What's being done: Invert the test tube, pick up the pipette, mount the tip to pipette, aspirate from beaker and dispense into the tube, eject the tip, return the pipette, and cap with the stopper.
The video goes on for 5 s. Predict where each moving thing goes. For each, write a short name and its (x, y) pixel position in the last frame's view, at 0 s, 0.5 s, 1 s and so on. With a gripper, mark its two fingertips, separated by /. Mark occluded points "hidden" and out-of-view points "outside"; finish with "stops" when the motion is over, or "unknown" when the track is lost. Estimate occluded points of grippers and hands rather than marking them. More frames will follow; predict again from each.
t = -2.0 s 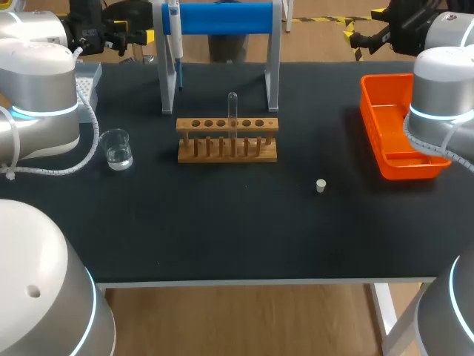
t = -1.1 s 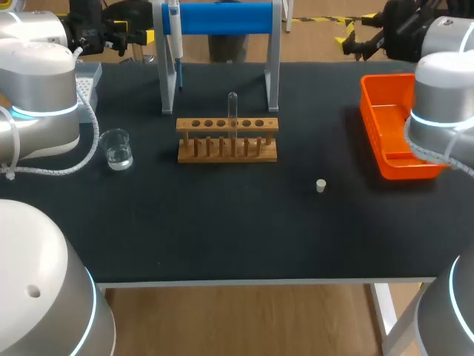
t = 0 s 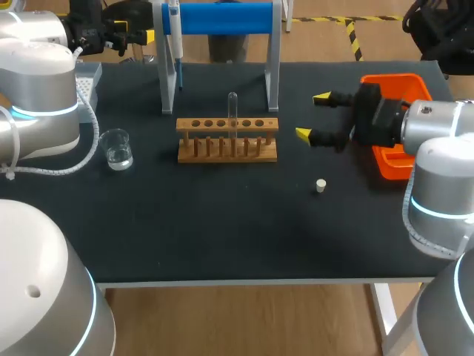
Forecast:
robot's left gripper: (128, 25)/(152, 33) (128, 25)/(152, 33) (145, 43)/(168, 58) (159, 70)/(179, 93) (161, 85)/(181, 107) stops
robot's right gripper: (295, 130)/(310, 101) (295, 130)/(310, 102) (295, 130)/(310, 102) (295, 130)/(310, 102) (295, 130)/(310, 102) (295, 130)/(310, 102) (282, 124)/(291, 94) (264, 115)/(264, 86) (246, 118)/(242, 92) (239, 118)/(233, 93) (234, 119)/(229, 96)

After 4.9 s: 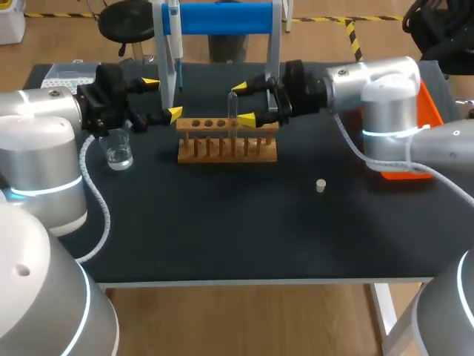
clear glass test tube: (233, 121) (233, 121) (233, 121) (233, 121) (233, 120) (233, 118) (233, 116) (232, 112) (232, 107) (234, 102) (239, 97)
robot's right gripper: (235, 119)/(230, 95) (229, 116)/(226, 98) (225, 115)/(223, 99) (223, 112)/(222, 101) (222, 110)/(222, 104) (223, 109)/(222, 103) (223, 104)/(222, 99) (222, 100)/(222, 94) (222, 94)/(221, 89) (223, 88)/(223, 82) (228, 79)/(228, 73)

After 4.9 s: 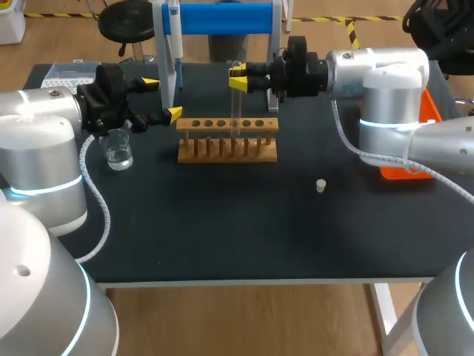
clear glass test tube: (236, 98) (250, 93) (254, 98) (258, 103) (261, 108) (261, 113) stops
robot's right gripper: (227, 80)/(226, 75) (239, 76)/(239, 70) (248, 78)/(248, 72) (249, 78)/(250, 73) (252, 77)/(252, 77) (250, 80)/(250, 84) (248, 82)/(248, 87) (247, 86)/(247, 93) stops

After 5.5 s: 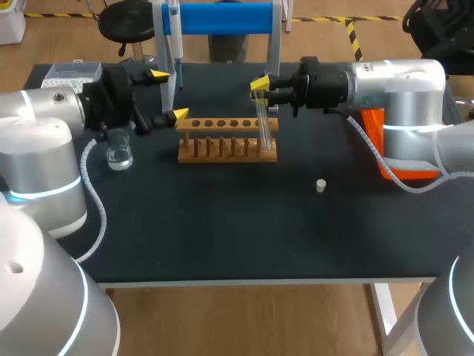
robot's left gripper: (170, 78)/(187, 109) (174, 79)/(185, 119) (185, 77)/(192, 118) (202, 94)/(207, 125) (225, 105)/(227, 130) (247, 109)/(245, 136) (263, 111)/(258, 141) (274, 115)/(270, 145) (276, 119)/(273, 141) (277, 122)/(275, 138) (277, 123)/(275, 135)

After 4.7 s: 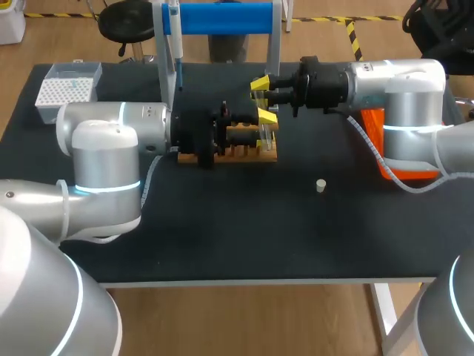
clear glass test tube: (263, 114) (263, 113) (262, 113) (261, 112) (261, 112) (261, 112) (261, 112) (261, 112) (261, 104) (256, 92) (246, 89)
robot's left gripper: (277, 123)/(275, 137) (277, 127)/(276, 133) (276, 127)/(275, 133) (275, 127)/(275, 133) (276, 127)/(275, 133) (276, 127)/(275, 133) (276, 127)/(275, 133) (276, 127)/(275, 133) (276, 126)/(275, 132) (270, 92)/(269, 102) (257, 80)/(257, 89)
robot's right gripper: (248, 88)/(248, 95) (248, 87)/(248, 94) (249, 82)/(248, 100) (254, 76)/(253, 104) (287, 98)/(290, 109) (286, 110)/(297, 104) (283, 129)/(294, 108) (270, 130)/(282, 106) (266, 140)/(279, 114) stops

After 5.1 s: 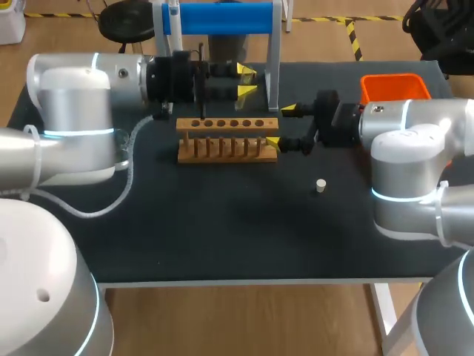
clear glass test tube: (244, 89) (240, 88) (238, 78) stops
robot's left gripper: (257, 76)/(257, 85) (254, 63)/(255, 70) (249, 57)/(250, 64) stops
robot's right gripper: (266, 140)/(278, 114) (266, 139)/(278, 114) (266, 139)/(279, 114) (266, 139)/(279, 114) (266, 140)/(279, 114) (264, 141)/(278, 116) (254, 142)/(270, 118) (247, 145)/(264, 121) stops

